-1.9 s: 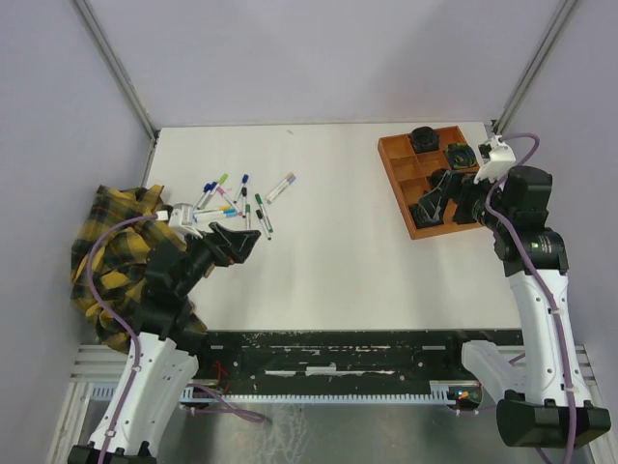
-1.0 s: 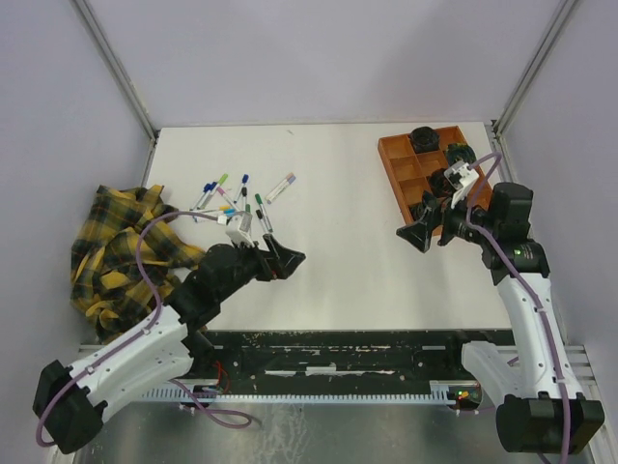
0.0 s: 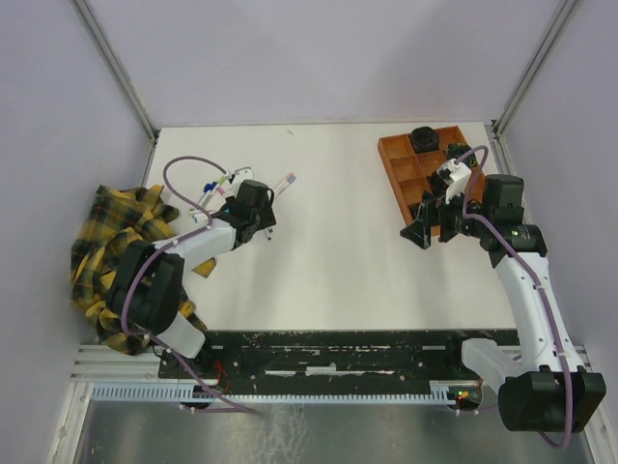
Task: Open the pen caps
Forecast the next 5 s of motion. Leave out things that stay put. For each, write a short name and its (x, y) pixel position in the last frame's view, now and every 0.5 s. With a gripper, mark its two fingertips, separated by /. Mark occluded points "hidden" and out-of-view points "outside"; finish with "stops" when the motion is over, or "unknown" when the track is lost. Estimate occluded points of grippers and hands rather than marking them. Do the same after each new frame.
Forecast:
white marker body with black tip: (265, 227) (265, 227) (263, 227) (262, 227) (261, 227) (260, 228) (257, 226) (294, 235) (322, 239) (341, 237) (354, 235)
black pen cap: hidden hidden hidden hidden hidden hidden hidden (293, 216) (319, 219) (338, 217) (351, 215)
robot's left gripper: (250, 221)/(268, 216) (255, 221)/(264, 219) (257, 223)/(263, 222) (257, 223)/(262, 222) (257, 223)/(261, 222) (258, 223)/(258, 223) (256, 223)/(256, 223) (294, 227)/(294, 227) (322, 231)/(322, 231) (346, 226)/(346, 226) (358, 225)/(358, 225)
robot's right gripper: (402, 231)/(424, 216) (401, 232)/(424, 217) (401, 232)/(424, 217) (401, 232)/(424, 217) (401, 232)/(424, 216) (401, 232)/(424, 216) (396, 230)/(415, 215) (386, 231)/(397, 217) (370, 240)/(374, 228) (358, 249)/(362, 237) (353, 253)/(355, 246)

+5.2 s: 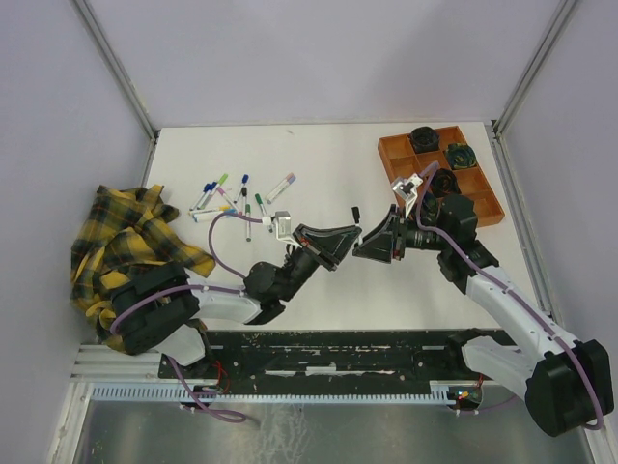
white marker body with black tip: (359, 235) (358, 234) (361, 243) (364, 250) stops
black pen cap: (355, 214) (355, 213) (355, 222) (355, 231) hidden hidden hidden hidden hidden hidden hidden
robot's left gripper: (359, 227)/(359, 227) (359, 226)/(360, 227) (335, 221)/(347, 229) (346, 225)/(357, 231) (357, 228)/(365, 233) (363, 229)/(367, 232) (365, 230)/(366, 231) (362, 232)/(363, 233) (363, 227)/(364, 228) (357, 224)/(358, 225) (302, 161)/(303, 162)
robot's right gripper: (353, 251)/(354, 245) (354, 247)/(354, 247) (359, 253)/(359, 253) (362, 261)/(362, 261) (361, 263)/(361, 263) (361, 263)/(361, 263) (360, 264)/(360, 263) (357, 263)/(357, 248) (356, 254)/(356, 250) (354, 252)/(355, 250) (358, 256)/(358, 255)

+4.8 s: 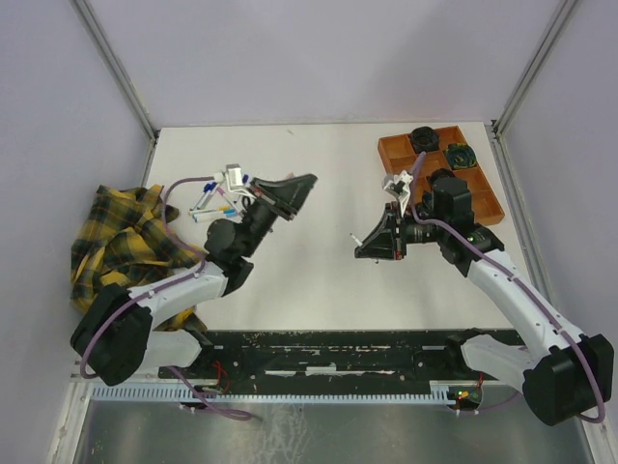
white marker body with black tip: (364, 248) (369, 249) (372, 249) (373, 249) (373, 249) (373, 249) (368, 249) (347, 245) (324, 239) (319, 240) (318, 243)
robot's left gripper: (317, 177)/(318, 178) (308, 184)/(309, 184) (315, 206)/(317, 206) (302, 210)/(304, 209) (297, 212)/(303, 209) (295, 211)/(304, 207) (277, 226)/(290, 222) (257, 252)/(275, 250) (251, 254)/(271, 252) stops
robot's right gripper: (355, 252)/(355, 251) (364, 254)/(365, 252) (366, 252)/(367, 251) (367, 252)/(368, 251) (367, 252)/(368, 251) (367, 252)/(368, 251) (363, 250)/(364, 248) (344, 247)/(346, 246) (319, 244)/(320, 243) stops

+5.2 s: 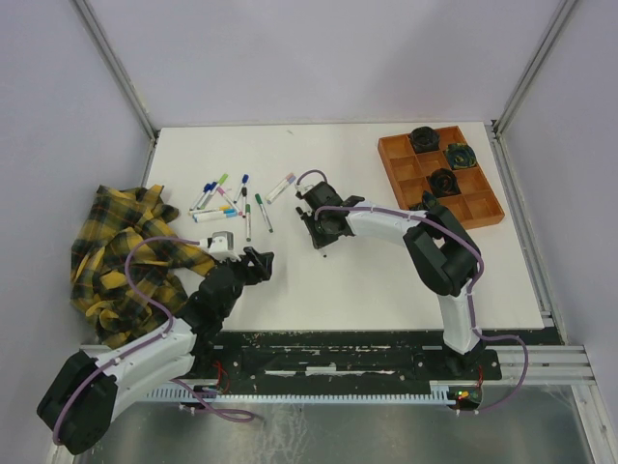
green pen cap: (258, 198) (258, 198) (258, 198) (258, 198) (258, 198) hidden hidden hidden hidden hidden (272, 201)
robot's left gripper: (250, 254)/(270, 252) (250, 254)/(270, 252) (247, 255)/(268, 252) (244, 255)/(266, 251) (258, 240)/(281, 236) (262, 215)/(282, 210) (257, 213)/(270, 210) (260, 214)/(267, 213) (263, 214)/(264, 213) (261, 213)/(262, 213) (274, 223)/(275, 223)
robot's right gripper: (316, 245)/(320, 243) (318, 245)/(324, 243) (320, 228)/(328, 221) (353, 229)/(360, 217) (371, 243)/(380, 227) (374, 239)/(384, 223) (373, 240)/(383, 225) (373, 241)/(383, 225) (373, 241)/(383, 225) (371, 242)/(380, 227) (365, 247)/(371, 233)

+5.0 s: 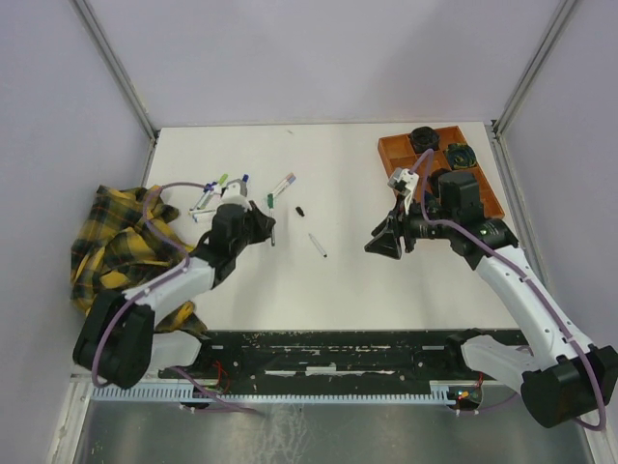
white marker body with green tip: (272, 223) (306, 236) (327, 240) (346, 240) (357, 238) (358, 237) (356, 233) (356, 234) (358, 241) stops
green pen cap: (270, 201) (304, 209) (325, 214) (344, 213) (355, 212) (356, 211) (354, 207) (353, 209) (352, 216) (351, 220) (350, 221)
robot's left gripper: (272, 220)/(273, 220) (305, 231)/(305, 231) (325, 240)/(326, 240) (346, 235)/(347, 235) (360, 237)/(361, 237) (358, 234)/(358, 234) (358, 232)/(358, 233) (353, 229)/(361, 236) (327, 213)/(340, 225) (347, 229)/(363, 241) (359, 234)/(363, 237)
robot's right gripper: (365, 247)/(372, 233) (361, 249)/(365, 235) (356, 249)/(358, 236) (353, 249)/(354, 237) (349, 250)/(351, 241) (350, 257)/(350, 245) (349, 257)/(349, 249) (349, 255)/(349, 255) (353, 260)/(353, 260) stops

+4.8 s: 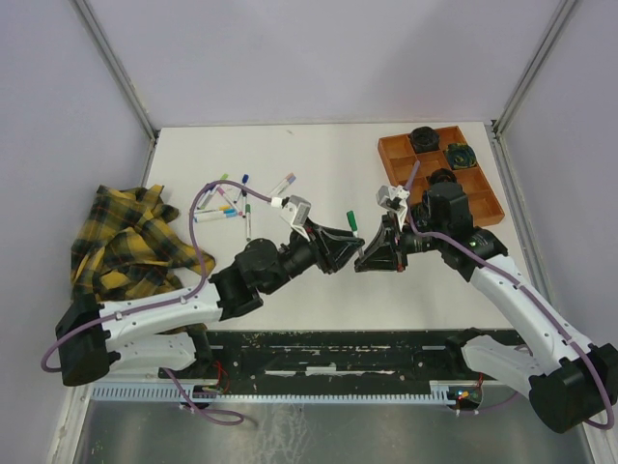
robot's left gripper: (354, 233)/(363, 239) (363, 233)/(363, 233) (355, 235)/(355, 235) (359, 231)/(359, 231) (338, 223)/(346, 229) (323, 214)/(334, 214) (330, 213)/(343, 207) (340, 218)/(350, 214) (345, 216)/(348, 215) (310, 179)/(311, 178) (291, 172)/(292, 170)
robot's right gripper: (355, 264)/(355, 264) (355, 263)/(355, 261) (352, 260)/(352, 249) (351, 251)/(351, 251) (351, 254)/(351, 254) (356, 249)/(356, 249) (359, 249)/(359, 249) stops

